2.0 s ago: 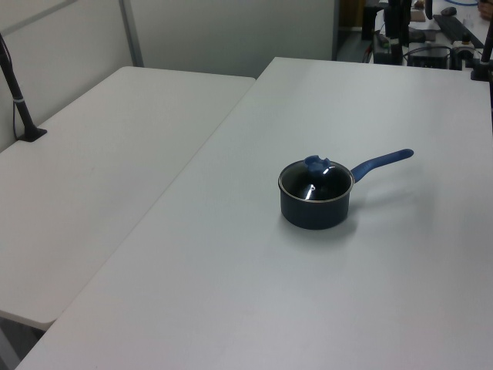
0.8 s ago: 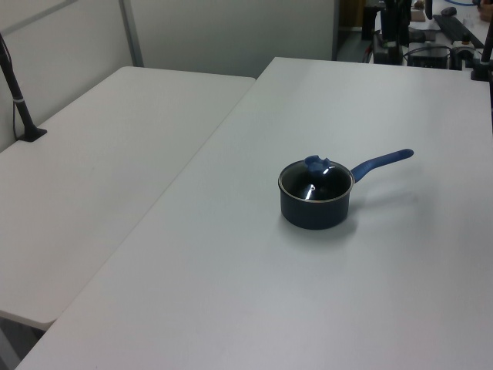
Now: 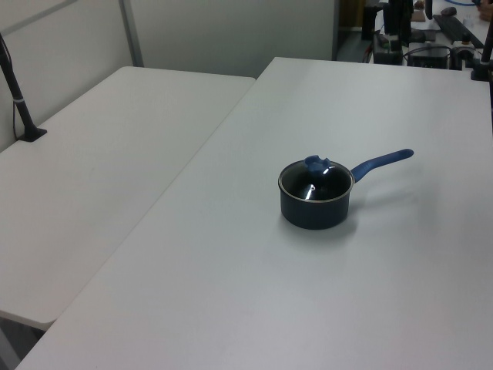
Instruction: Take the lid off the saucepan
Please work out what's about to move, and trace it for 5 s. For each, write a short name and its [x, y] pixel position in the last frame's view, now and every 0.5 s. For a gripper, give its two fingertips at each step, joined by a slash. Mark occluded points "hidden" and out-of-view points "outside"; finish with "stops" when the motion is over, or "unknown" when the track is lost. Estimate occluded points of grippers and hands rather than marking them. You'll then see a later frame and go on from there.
gripper: [407, 38]/[397, 51] [403, 39]/[394, 52] [384, 52]/[361, 64] [365, 100]/[335, 111] [355, 132]/[323, 140] [348, 150]/[318, 160] [324, 130]/[303, 142] [318, 117]/[302, 132] [320, 132]/[306, 148] [319, 153]/[307, 171] [319, 164]/[310, 179]

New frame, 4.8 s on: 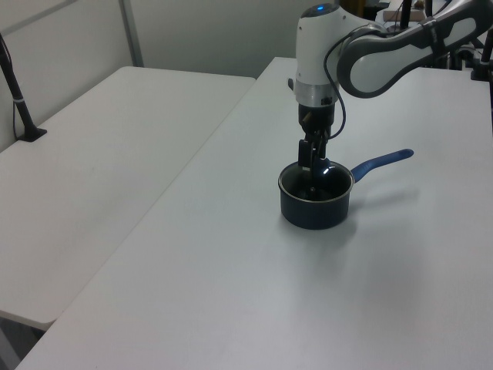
glass lid with blue knob: [316, 180] [320, 179] [323, 176] [324, 166] [326, 150] [331, 134] [337, 121] [349, 137] [358, 146] [364, 151] [373, 153]
gripper: [320, 160]/[309, 178] [319, 167]/[311, 179] [323, 167]/[316, 179] [324, 156]/[316, 168] [325, 140]/[317, 150] [334, 117]/[324, 125] [338, 113]/[327, 121] [349, 131]/[341, 139] [360, 142]/[352, 151] [366, 146]/[360, 154] [376, 145]/[372, 155]

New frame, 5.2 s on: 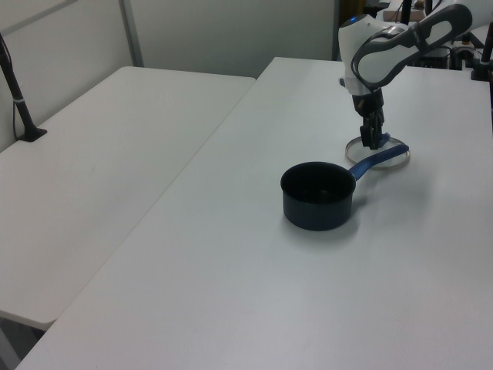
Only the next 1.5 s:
gripper: [379, 144]/[375, 154] [382, 130]/[376, 145] [369, 99]/[361, 114] [366, 92]/[356, 108]

